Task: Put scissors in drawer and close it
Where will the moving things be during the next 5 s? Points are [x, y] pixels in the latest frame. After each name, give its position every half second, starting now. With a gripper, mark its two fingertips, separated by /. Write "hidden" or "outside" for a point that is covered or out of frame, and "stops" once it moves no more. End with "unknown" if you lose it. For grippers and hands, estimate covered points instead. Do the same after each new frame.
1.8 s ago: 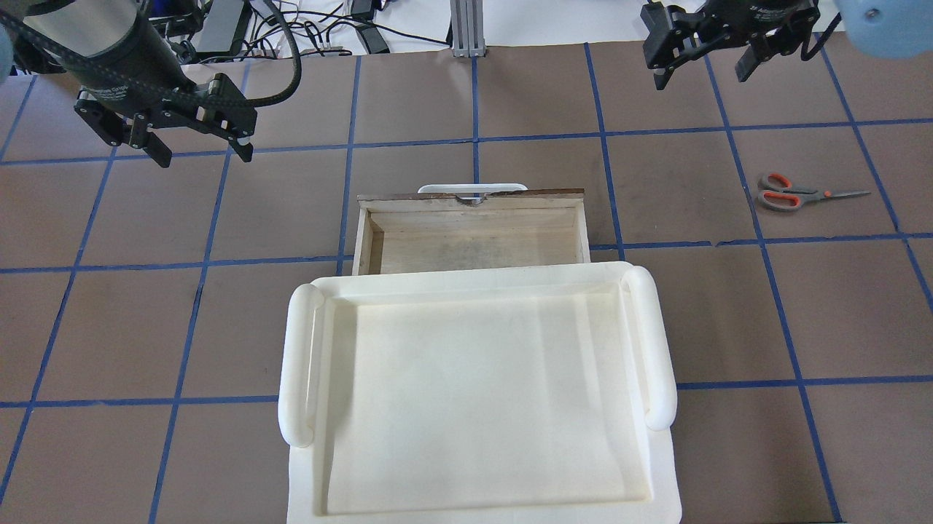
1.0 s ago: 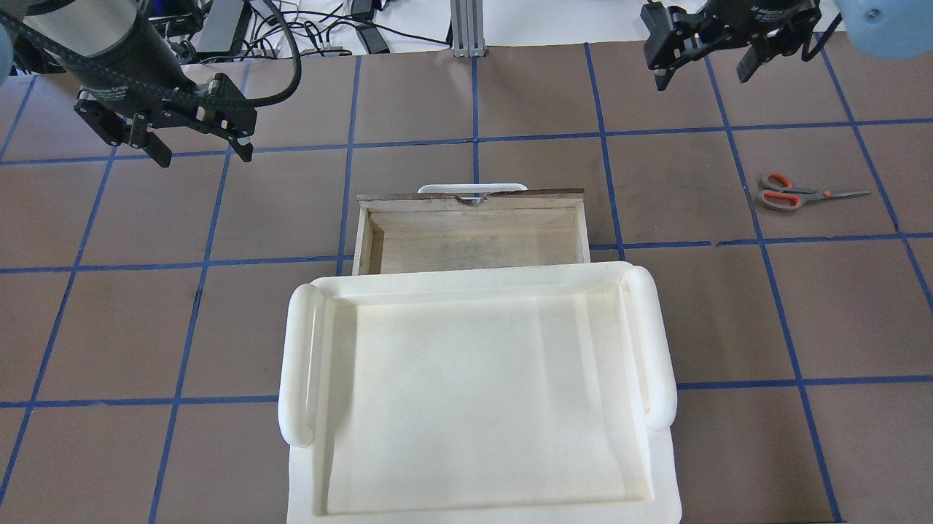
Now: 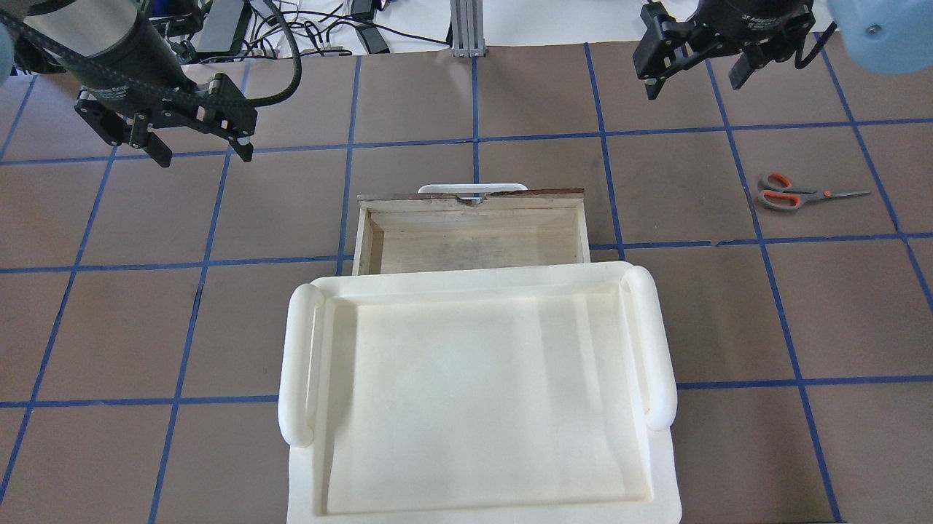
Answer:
robot's right gripper: [654, 91]/[732, 81] [656, 105]/[735, 94] [664, 115]/[745, 105] [669, 108]/[747, 90] [671, 107]/[748, 86] [681, 114]/[754, 89] [716, 150]/[772, 114] [750, 189]/[785, 151] [796, 198]/[813, 158] [814, 204]/[822, 164] [816, 210]/[818, 171]

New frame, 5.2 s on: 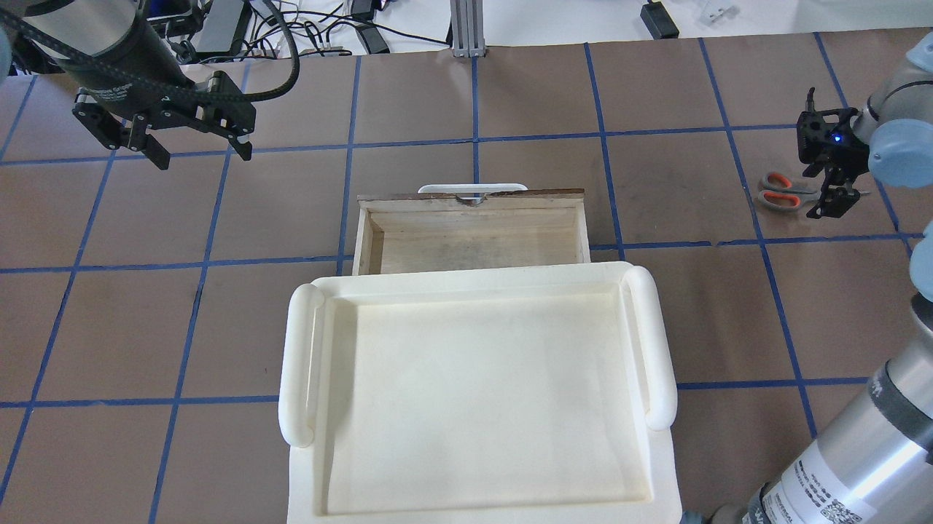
orange and grey scissors: [805, 194] [805, 194] [805, 193] [814, 185] [812, 158] [752, 141] [631, 168] [510, 195] [469, 218] [446, 241] [444, 245]
robot's right gripper: [816, 211]/[813, 172] [814, 211]/[808, 176] [813, 203]/[810, 186] [822, 193]/[819, 176] [831, 174]/[827, 156] [763, 141]/[758, 120] [621, 161]/[618, 139] [512, 209]/[512, 186] [460, 239]/[462, 216] [456, 259]/[457, 236] [457, 262]/[458, 239]

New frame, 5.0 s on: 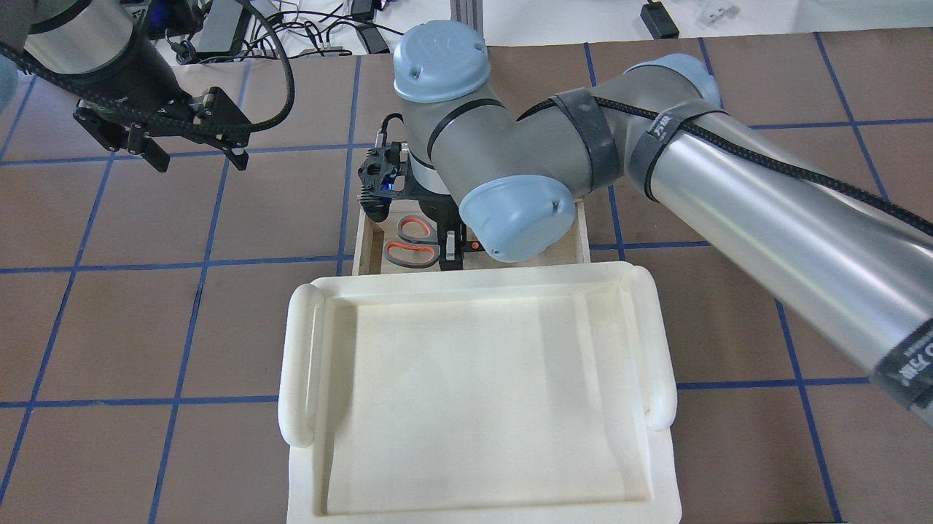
robot's left gripper: [170, 167]/[243, 164] [170, 167]/[243, 164] [170, 167]/[243, 164] [170, 167]/[243, 165] [170, 167]/[243, 165] [170, 167]/[243, 164] [169, 167]/[242, 164] [169, 167]/[242, 164] [170, 167]/[243, 165] [175, 163]/[247, 160] [232, 118]/[297, 114]
robot's right gripper: [457, 262]/[458, 240] [465, 261]/[466, 220] [537, 213]/[551, 158] [640, 166]/[691, 120] [661, 148]/[741, 131] [663, 141]/[748, 138] stops

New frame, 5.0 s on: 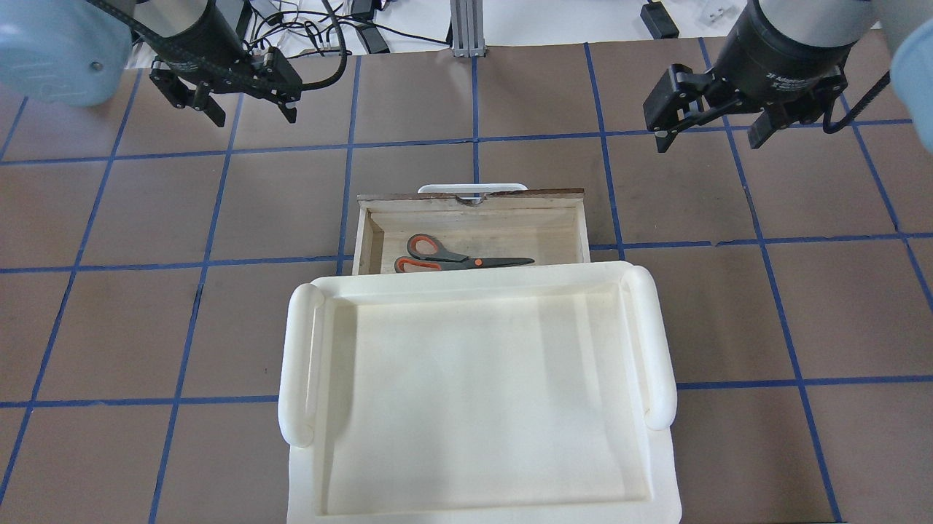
wooden drawer with white handle: [472, 239] [472, 239] [472, 239] [472, 239] [472, 239] [472, 239] [472, 239] [471, 244] [469, 252] [467, 262] [465, 271]
robot's left gripper: [227, 121]/[292, 117] [310, 103]/[367, 101] [371, 127]/[423, 127] [399, 153]/[448, 156] [400, 168]/[451, 171] [398, 175]/[450, 178] [401, 179]/[453, 182] [403, 183]/[455, 185] [400, 193]/[453, 194] [393, 204]/[446, 205] [387, 219]/[442, 219]

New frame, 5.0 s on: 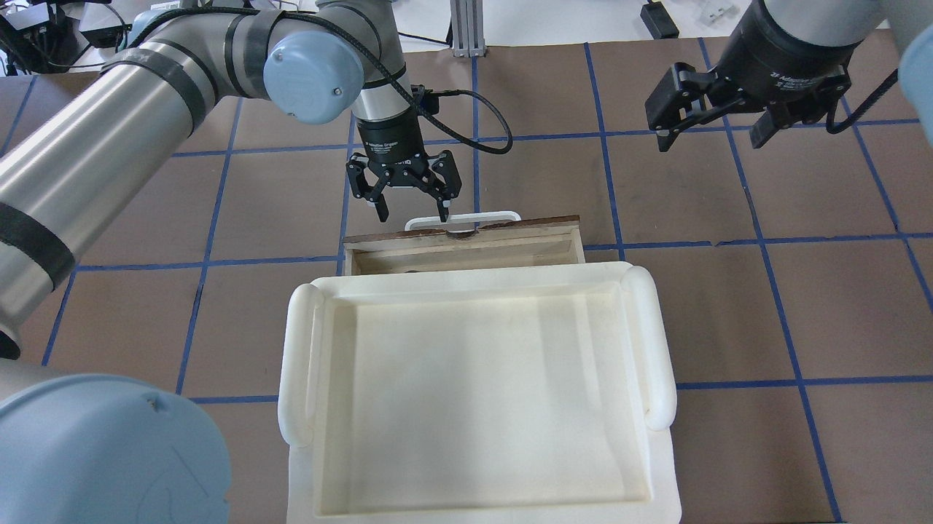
wooden drawer with white handle: [465, 271] [465, 271] [465, 285] [465, 298] [466, 315] [466, 323] hidden hidden hidden hidden hidden
robot's left gripper: [387, 218]/[442, 218] [385, 228]/[441, 228] [379, 244]/[436, 244] [374, 259]/[433, 258] [363, 280]/[425, 278] [363, 290]/[425, 288] [364, 292]/[427, 290] [361, 296]/[424, 294] [359, 303]/[423, 301] [358, 306]/[422, 304] [356, 284]/[419, 282]

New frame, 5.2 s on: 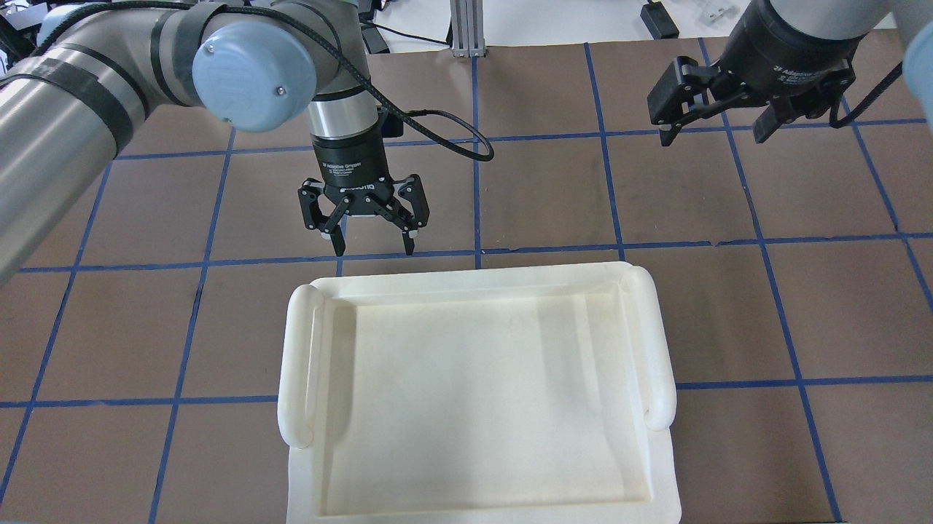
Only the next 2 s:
robot's left gripper: [344, 253]/[408, 252] [262, 183]/[329, 173] [202, 176]/[275, 167] [193, 181]/[268, 172] [200, 178]/[275, 170]

